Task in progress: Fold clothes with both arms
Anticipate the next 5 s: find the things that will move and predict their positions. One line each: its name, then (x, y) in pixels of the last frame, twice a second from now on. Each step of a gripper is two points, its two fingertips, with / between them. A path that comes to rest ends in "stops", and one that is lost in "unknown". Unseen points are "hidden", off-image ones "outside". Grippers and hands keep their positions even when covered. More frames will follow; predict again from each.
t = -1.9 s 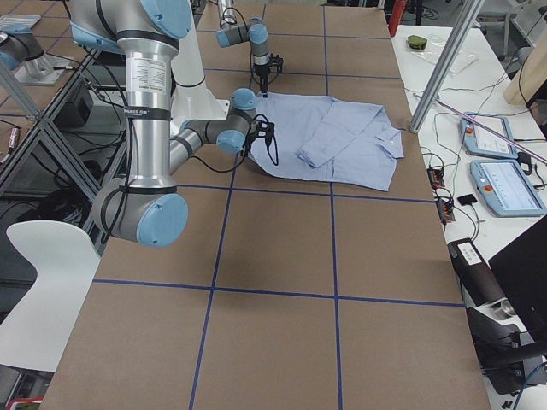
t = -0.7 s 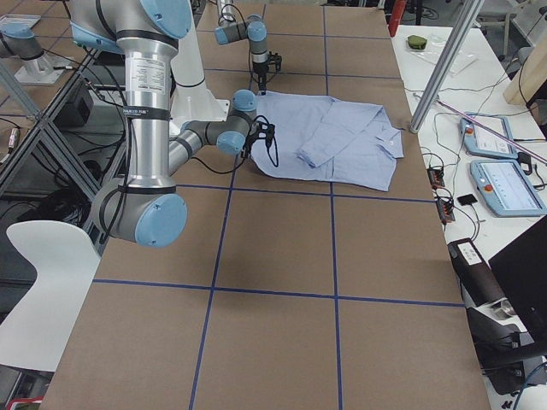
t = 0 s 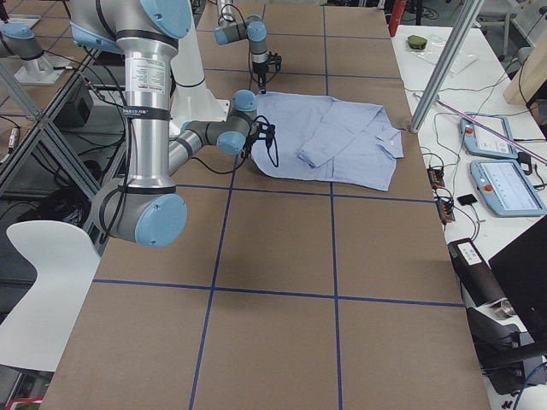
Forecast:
light blue shirt: (324, 139) (323, 137) (321, 136) (316, 132) (312, 129) (309, 126) (309, 126) stops
robot's left gripper: (263, 93)/(263, 95) (263, 88)/(263, 88) (260, 81)/(260, 81) (252, 71)/(252, 71) (247, 68)/(247, 68) (248, 70)/(248, 70) (249, 70)/(249, 70) (249, 70)/(249, 70) (249, 70)/(249, 70) (250, 68)/(250, 69) (249, 64)/(248, 64)
robot's right gripper: (248, 156)/(248, 156) (249, 155)/(249, 155) (249, 147)/(249, 147) (247, 140)/(247, 140) (247, 139)/(247, 140) (248, 141)/(247, 142) (249, 143)/(249, 143) (250, 143)/(249, 143) (251, 140)/(251, 140) (254, 134)/(254, 134) (251, 128)/(251, 129)

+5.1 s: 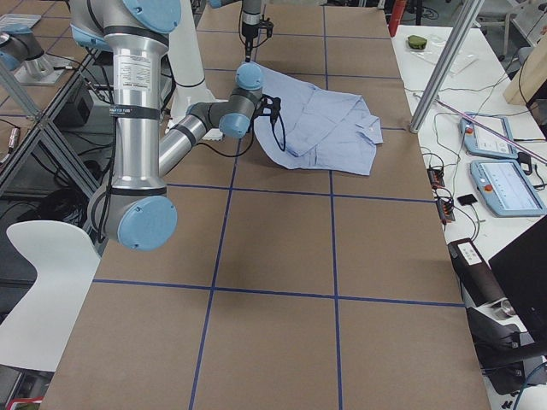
light blue shirt: (311, 122) (306, 121) (301, 120) (299, 119) (306, 121) (311, 122) (315, 122) (318, 121) stops
robot's left gripper: (247, 62)/(247, 63) (239, 55)/(239, 55) (233, 51)/(233, 51) (246, 54)/(246, 54) (274, 53)/(274, 53) (293, 57)/(293, 57) (310, 62)/(310, 62) (320, 67)/(320, 67) (326, 68)/(326, 68) (329, 70)/(329, 70) (331, 71)/(331, 71)
robot's right gripper: (250, 127)/(250, 127) (242, 119)/(242, 120) (240, 117)/(240, 117) (261, 118)/(261, 118) (281, 120)/(281, 121) (301, 124)/(300, 125) (321, 131)/(321, 132) (331, 137)/(331, 138) (340, 139)/(340, 139) (347, 140)/(347, 141) (347, 144)/(347, 144)

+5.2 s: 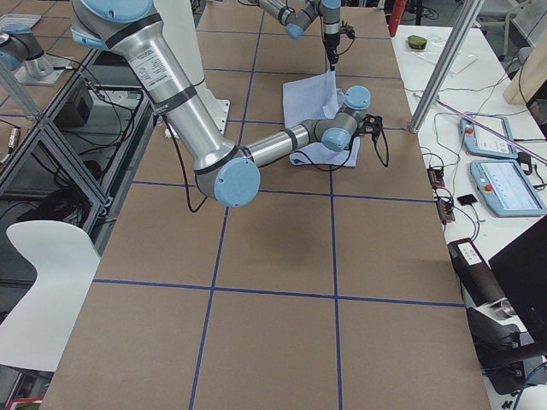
light blue shirt: (320, 121) (321, 122) (321, 124) (321, 125) (321, 125) (321, 125) (321, 125) (320, 125) (306, 129) (281, 136) (268, 139)
robot's left gripper: (331, 71)/(331, 71) (332, 71)/(332, 71) (331, 67)/(334, 72) (330, 61)/(335, 67) (329, 58)/(335, 64) (329, 57)/(334, 63) (329, 56)/(335, 62) (329, 56)/(334, 62) (327, 54)/(333, 59) stops
robot's right gripper: (347, 145)/(347, 145) (347, 144)/(347, 144) (347, 139)/(345, 152) (329, 138)/(326, 157) (303, 148)/(300, 167) (296, 152)/(294, 169) (294, 153)/(293, 164) (292, 155)/(292, 155) (261, 147)/(261, 148) (224, 137)/(224, 137) (208, 136)/(206, 140)

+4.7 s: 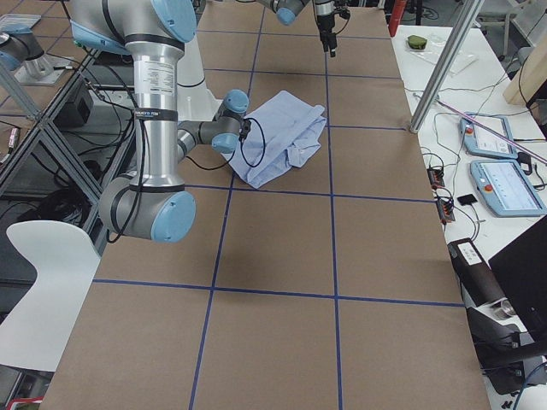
light blue shirt: (272, 138) (266, 139) (266, 139) (266, 139) (266, 139) (266, 139) (266, 139) (266, 139) (271, 138) (288, 133) (304, 129)
robot's left gripper: (326, 53)/(332, 58) (321, 55)/(327, 60) (293, 66)/(298, 71) (274, 88)/(279, 95) (276, 91)/(281, 98) (276, 91)/(281, 98) (275, 92)/(280, 99) (277, 96)/(278, 97) (284, 93)/(284, 93) (316, 88)/(316, 88) (347, 95)/(347, 95)
robot's right gripper: (214, 136)/(213, 137) (214, 134)/(210, 143) (248, 124)/(239, 143) (266, 111)/(258, 131) (268, 109)/(260, 129) (268, 110)/(260, 130) (269, 110)/(261, 130) (269, 110)/(261, 131) (272, 110)/(264, 131) (277, 110)/(268, 131) (280, 110)/(271, 131)

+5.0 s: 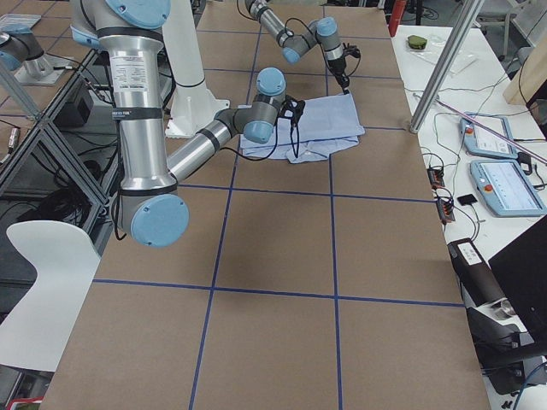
robot's left gripper: (345, 94)/(345, 94) (361, 100)/(361, 100) (364, 101)/(364, 101) (365, 100)/(365, 100) (365, 99)/(366, 100) (352, 88)/(358, 91) (336, 72)/(341, 75) (322, 58)/(326, 61) stops
robot's right gripper: (280, 110)/(271, 131) (280, 110)/(272, 131) (281, 111)/(272, 132) (281, 112)/(273, 132) (281, 112)/(273, 133) (283, 116)/(276, 137) (287, 115)/(283, 135) (298, 116)/(296, 132) (304, 121)/(304, 136) (307, 125)/(309, 137) (308, 127)/(310, 138)

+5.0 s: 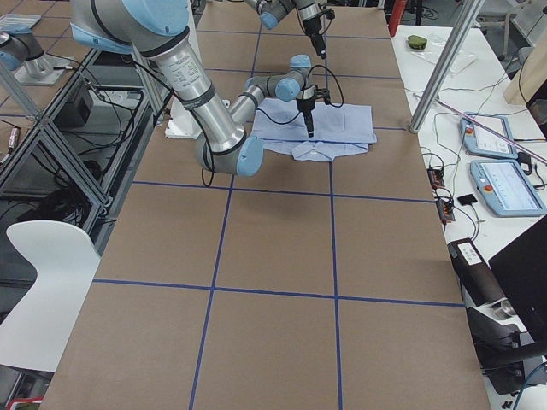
robot's left gripper: (319, 57)/(324, 60) (318, 58)/(323, 61) (317, 60)/(321, 62) (314, 62)/(319, 64) (313, 63)/(318, 65) stops
robot's right gripper: (308, 126)/(311, 137) (307, 131)/(309, 141) (307, 135)/(311, 144) (309, 147)/(313, 156) (308, 154)/(314, 164) (301, 133)/(309, 143) (290, 130)/(297, 139) (289, 136)/(297, 144) (292, 141)/(300, 149) (303, 153)/(311, 161) (311, 157)/(319, 166)

